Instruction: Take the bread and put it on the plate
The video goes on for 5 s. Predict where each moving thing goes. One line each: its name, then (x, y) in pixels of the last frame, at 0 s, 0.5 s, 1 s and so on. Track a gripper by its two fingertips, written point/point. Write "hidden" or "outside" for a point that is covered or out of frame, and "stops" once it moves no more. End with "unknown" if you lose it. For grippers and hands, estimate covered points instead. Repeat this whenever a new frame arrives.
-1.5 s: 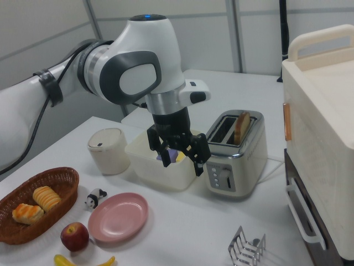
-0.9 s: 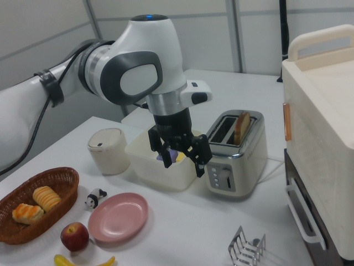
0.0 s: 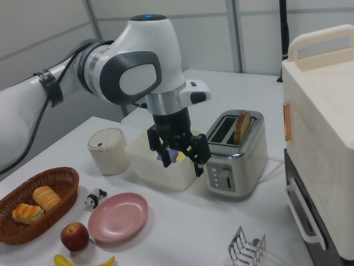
slice of toast bread: (242, 136) (242, 136) (242, 136) (242, 136) (242, 136) (242, 136) (242, 136) (242, 132) (243, 118) (243, 104) (216, 116)
gripper: (200, 174)/(170, 166) (199, 173)/(169, 165) (203, 163)/(174, 155) (213, 145)/(186, 136) (232, 129)/(206, 120) (247, 132)/(222, 124) (246, 133)/(222, 126) (241, 131)/(230, 127) (238, 124)/(235, 123) (237, 103)/(235, 102) (224, 85)/(222, 83)

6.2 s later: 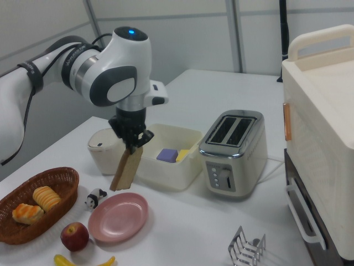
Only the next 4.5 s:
slice of toast bread: (127, 168) (116, 180) (104, 192) (102, 202) (111, 211) (119, 219) (122, 222) stops
gripper: (134, 152)/(132, 150) (119, 169)/(116, 168) (107, 180)/(104, 179) (112, 186)/(102, 182) (126, 183)/(107, 176) (149, 175)/(127, 168) (173, 176)/(146, 171) (198, 170)/(171, 165) (200, 163)/(171, 158) (207, 166)/(178, 158)

